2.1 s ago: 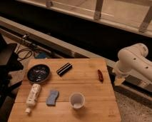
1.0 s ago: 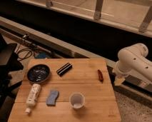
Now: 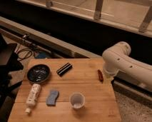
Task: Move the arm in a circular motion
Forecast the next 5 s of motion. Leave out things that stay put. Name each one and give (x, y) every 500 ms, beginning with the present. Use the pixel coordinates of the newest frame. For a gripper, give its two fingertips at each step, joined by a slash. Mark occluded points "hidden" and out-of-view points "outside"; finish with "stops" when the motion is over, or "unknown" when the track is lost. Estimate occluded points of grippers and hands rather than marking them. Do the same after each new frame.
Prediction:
robot's right gripper: (105, 83)/(103, 74) (96, 76)/(96, 75) (85, 76)/(85, 75) (79, 73)/(79, 72) (82, 70)/(82, 69) (90, 69)/(90, 68) (92, 70)/(91, 69) (88, 68)/(88, 67) (90, 67)/(90, 65) (89, 66)/(88, 65) (89, 65)/(88, 64)

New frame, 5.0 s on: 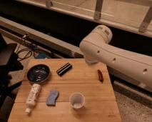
robot's right gripper: (89, 65)/(88, 64) (88, 65)/(88, 64) (87, 64)/(87, 63) (86, 68)/(86, 67) (87, 69)/(87, 67) (91, 72)/(90, 68) (91, 73)/(90, 69) (86, 77)/(85, 73) (85, 73)/(84, 69) (87, 72)/(86, 68) (78, 71)/(78, 68)

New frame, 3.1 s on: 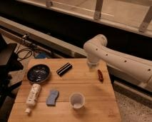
robot's right gripper: (89, 74)/(89, 70) (86, 76)/(85, 72) (85, 73)/(84, 69) (86, 72)/(85, 68) (77, 71)/(76, 68) (77, 69)/(76, 65) (89, 68)/(89, 65) (92, 70)/(92, 67) (91, 72)/(91, 69) (89, 74)/(88, 71) (87, 72)/(87, 69)

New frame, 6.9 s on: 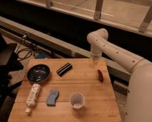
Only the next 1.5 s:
robot's right gripper: (94, 68)/(94, 63) (97, 69)/(97, 66) (96, 73)/(97, 69) (92, 76)/(92, 72)

